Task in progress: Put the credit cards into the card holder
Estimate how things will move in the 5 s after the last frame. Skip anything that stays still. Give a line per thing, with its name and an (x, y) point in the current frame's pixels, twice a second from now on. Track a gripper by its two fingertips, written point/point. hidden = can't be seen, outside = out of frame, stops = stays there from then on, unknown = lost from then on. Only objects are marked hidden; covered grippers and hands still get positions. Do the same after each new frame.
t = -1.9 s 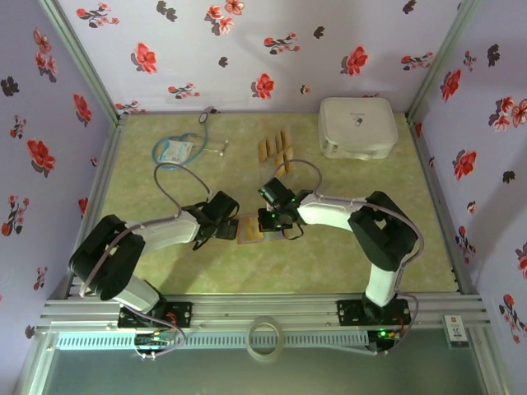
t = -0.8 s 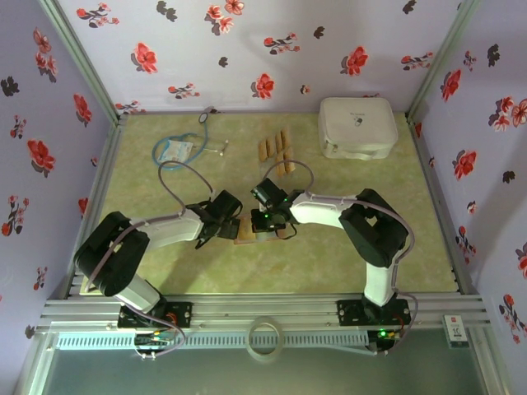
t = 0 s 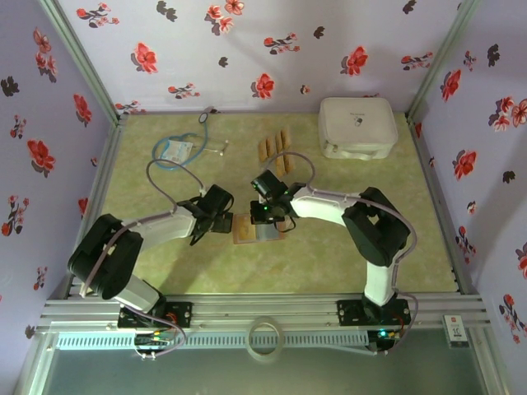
robot's left gripper: (195, 217)/(223, 220) (197, 218)/(225, 221) (198, 217)/(226, 221) (198, 216)/(226, 220) (200, 210)/(229, 213) (200, 224)/(229, 228) (203, 225)/(231, 229) (202, 229)/(230, 233) stops
robot's right gripper: (256, 218)/(256, 218) (255, 220)/(255, 220) (252, 222)/(253, 222) (252, 215)/(257, 215) (270, 215)/(283, 215) (266, 218)/(292, 220) (274, 215)/(295, 218) (269, 216)/(287, 218) (265, 223)/(282, 225) (264, 225)/(279, 227) (258, 224)/(272, 226)

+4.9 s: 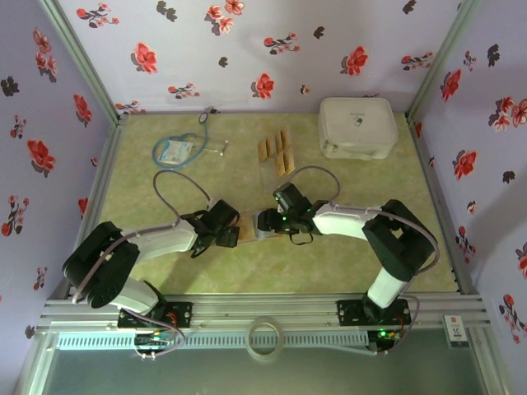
robot's left gripper: (203, 229)/(231, 234) (200, 226)/(229, 229) (180, 217)/(210, 211) (183, 220)/(214, 217) (206, 212)/(235, 215) (213, 216)/(241, 222) (213, 217)/(241, 224) (209, 217)/(237, 223) (208, 217)/(236, 222) (206, 207)/(236, 211) (199, 204)/(230, 207)
robot's right gripper: (261, 224)/(275, 226) (247, 220)/(261, 222) (232, 224)/(245, 226) (241, 208)/(256, 210) (284, 211)/(301, 212) (290, 218)/(293, 218) (293, 218)/(294, 218) (295, 220)/(295, 220) (290, 217)/(303, 218) (297, 184)/(327, 184) (294, 159)/(316, 158)

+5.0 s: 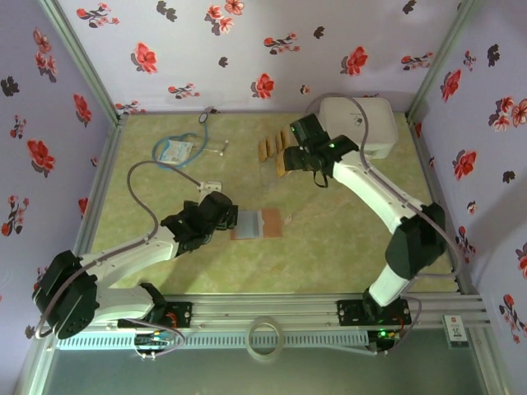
gold credit card: (280, 164) (280, 164) (280, 164) (280, 164) (280, 164) (279, 163) (278, 161) (278, 158) (277, 163) (276, 181) (275, 198)
robot's left gripper: (199, 204)/(229, 207) (190, 203)/(221, 202) (190, 207)/(220, 206) (189, 208)/(219, 207) (189, 210)/(219, 208) (188, 211)/(218, 209) (188, 211)/(218, 209) (188, 211)/(218, 209) (188, 210)/(218, 209) (196, 210)/(226, 212) (205, 216)/(234, 220)
robot's right gripper: (293, 159)/(316, 158) (285, 162)/(295, 161) (280, 160)/(286, 159) (279, 163)/(285, 161) (280, 163)/(284, 162) (279, 161)/(281, 161) (278, 161)/(279, 161) (277, 158)/(278, 158) (277, 152)/(277, 152) (279, 171)/(280, 171) (282, 198)/(282, 198)

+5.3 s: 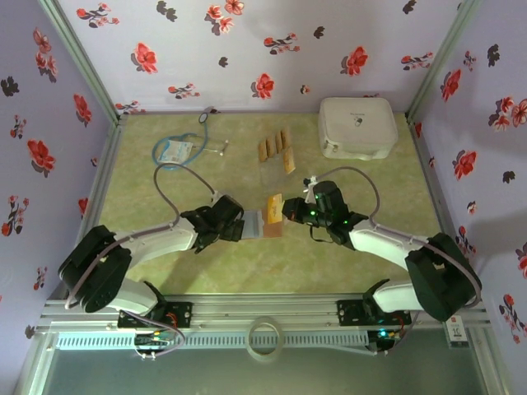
gold credit card: (274, 208) (272, 212) (268, 216) (264, 218) (262, 218) (261, 219) stops
robot's right gripper: (282, 206)/(282, 207) (278, 212)/(279, 212) (276, 215)/(277, 215) (271, 216)/(271, 216) (269, 216)/(269, 216) (268, 217)/(268, 217) (267, 217)/(268, 217) (266, 218)/(266, 218) (266, 219)/(266, 219) stops

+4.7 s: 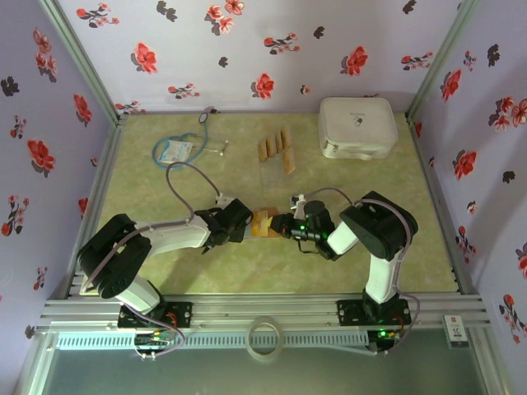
gold credit card: (260, 223) (259, 222) (259, 221) (258, 221) (257, 221) (258, 221) (258, 222) (258, 222) (258, 222) (253, 224) (249, 224)
robot's left gripper: (207, 221)/(235, 226) (207, 221)/(235, 226) (207, 221)/(235, 226) (207, 221)/(235, 226) (207, 221)/(235, 226) (199, 214)/(228, 217) (191, 219)/(220, 219) (191, 223)/(220, 224) stops
robot's right gripper: (268, 223)/(268, 223) (267, 221)/(267, 221) (266, 221)/(266, 221) (265, 221)/(265, 221) (260, 219)/(264, 221) (257, 213)/(267, 216) (265, 204)/(267, 204) (272, 219)/(272, 219) (266, 218)/(267, 218) (260, 220)/(261, 220) (250, 222)/(250, 222)

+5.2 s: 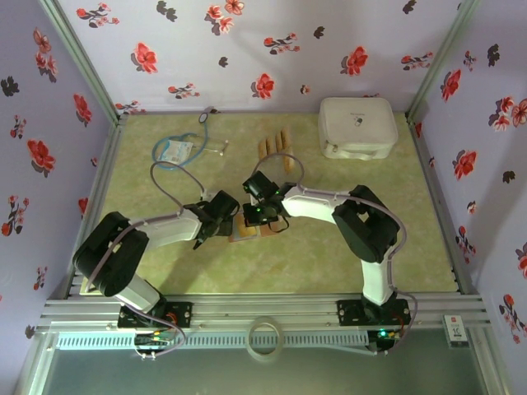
robot's left gripper: (194, 220)/(222, 222) (193, 220)/(222, 221) (194, 221)/(222, 223) (195, 221)/(223, 223) (194, 221)/(223, 223) (185, 214)/(214, 212) (193, 215)/(222, 212) (208, 221)/(235, 218) (215, 224)/(241, 222) (220, 222)/(246, 220) (224, 220)/(250, 219)
robot's right gripper: (249, 221)/(249, 221) (254, 215)/(254, 215) (256, 220)/(256, 220) (253, 223)/(253, 223) (250, 223)/(250, 223) (252, 215)/(253, 215) (274, 210)/(287, 210) (282, 215)/(293, 216) (285, 217)/(286, 217) stops

